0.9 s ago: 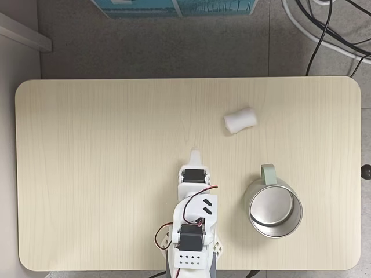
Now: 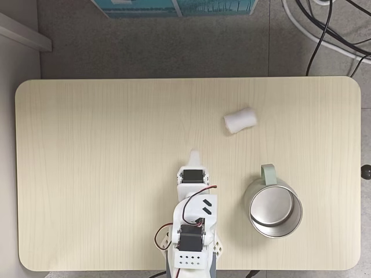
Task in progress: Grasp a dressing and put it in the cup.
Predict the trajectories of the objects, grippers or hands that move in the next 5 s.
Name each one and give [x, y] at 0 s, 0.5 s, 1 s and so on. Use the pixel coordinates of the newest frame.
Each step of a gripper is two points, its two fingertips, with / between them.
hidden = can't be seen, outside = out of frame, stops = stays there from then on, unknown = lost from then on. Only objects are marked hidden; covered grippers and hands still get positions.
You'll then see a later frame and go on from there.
white gauze roll: [240, 120] [240, 120] [240, 120] [240, 120] [240, 122] [246, 132] [255, 147] [268, 178] [277, 208] [279, 216] hidden
white robot gripper: [195, 150]/[195, 152] [211, 130]/[210, 140] [226, 113]/[227, 136] [234, 105]/[238, 135] [238, 113]/[240, 133] [244, 128]/[246, 141] [252, 142]/[254, 154] [263, 173]/[265, 185] [271, 203]/[274, 215] [271, 200]/[276, 222] [268, 185]/[276, 222]

